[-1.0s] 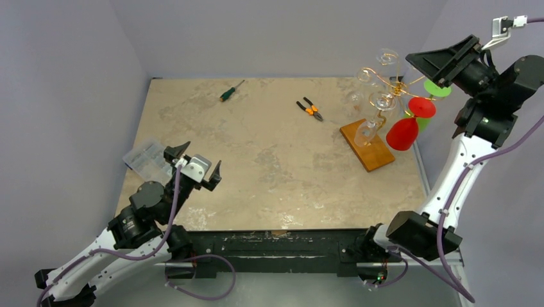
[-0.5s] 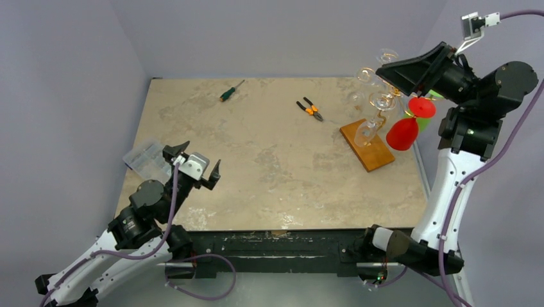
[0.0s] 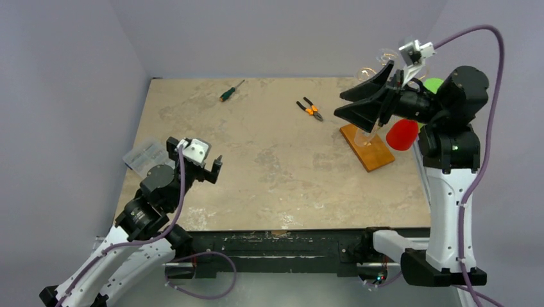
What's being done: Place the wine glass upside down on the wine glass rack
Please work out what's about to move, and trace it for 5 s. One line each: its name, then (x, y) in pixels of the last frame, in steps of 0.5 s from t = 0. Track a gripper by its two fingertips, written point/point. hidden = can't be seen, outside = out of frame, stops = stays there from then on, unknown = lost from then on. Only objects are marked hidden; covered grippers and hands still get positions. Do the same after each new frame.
robot's left gripper: (193, 141)/(221, 155) (191, 142)/(218, 154) (192, 142)/(219, 154) (192, 143)/(219, 153) (184, 143)/(211, 147) (188, 143)/(214, 149) stops
robot's right gripper: (336, 110)/(340, 96) (308, 158)/(313, 138) (315, 180)/(321, 159) (298, 172)/(307, 150) (291, 155)/(306, 134) (287, 155)/(303, 136) (287, 156)/(303, 136) (287, 155)/(304, 136) (288, 155)/(304, 136) (304, 103)/(331, 84) (327, 89)/(359, 75)

